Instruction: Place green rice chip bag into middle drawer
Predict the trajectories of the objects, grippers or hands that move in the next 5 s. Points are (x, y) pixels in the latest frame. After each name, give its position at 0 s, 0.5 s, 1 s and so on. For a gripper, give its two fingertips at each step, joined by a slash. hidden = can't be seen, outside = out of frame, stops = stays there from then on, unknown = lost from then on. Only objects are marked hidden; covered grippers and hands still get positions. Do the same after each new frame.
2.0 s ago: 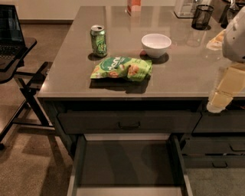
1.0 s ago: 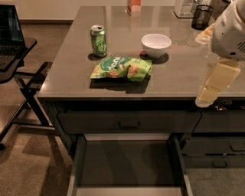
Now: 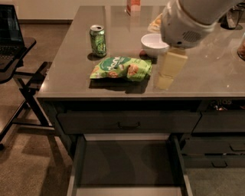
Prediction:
green rice chip bag: (122, 69) (122, 69) (122, 69) (122, 69) (122, 69) (122, 70) (120, 71) (119, 71) (119, 71) (126, 73) (134, 87)
robot gripper: (161, 92)/(150, 29) (139, 92)/(132, 36) (130, 87)/(128, 40) (129, 84)/(131, 44) (128, 88)/(131, 51) (128, 88)/(130, 58) (128, 82)/(130, 62) (128, 79)/(130, 66) (128, 78)/(130, 68) (136, 80)/(137, 69) (145, 95)/(146, 83)

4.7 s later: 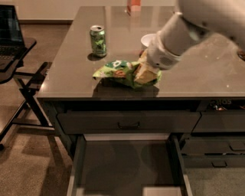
green rice chip bag: (128, 74) (137, 93) (146, 113) (153, 131) (155, 147) (155, 151) (153, 160) (154, 165) (154, 164) (151, 162) (146, 160)
robot gripper: (138, 80)/(139, 69) (149, 102)/(150, 89) (159, 123)/(160, 110) (167, 142)/(168, 128) (167, 154)/(168, 142) (165, 158)/(167, 145) (162, 167)/(164, 155) (162, 172)/(164, 162) (161, 171)/(163, 162) (158, 170)/(161, 160) (153, 168)/(155, 159)

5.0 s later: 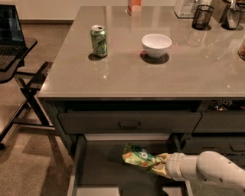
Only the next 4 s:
green rice chip bag: (146, 160) (147, 158) (143, 157) (138, 161) (134, 163) (134, 164) (134, 164) (133, 166) (131, 170)
robot gripper: (153, 168)/(155, 159) (152, 167)/(155, 158) (149, 165)/(151, 156) (143, 168)/(146, 160) (139, 170)/(142, 162) (139, 170)/(141, 162) (139, 171)/(141, 162) (138, 172)/(141, 162) (137, 178)/(141, 160)

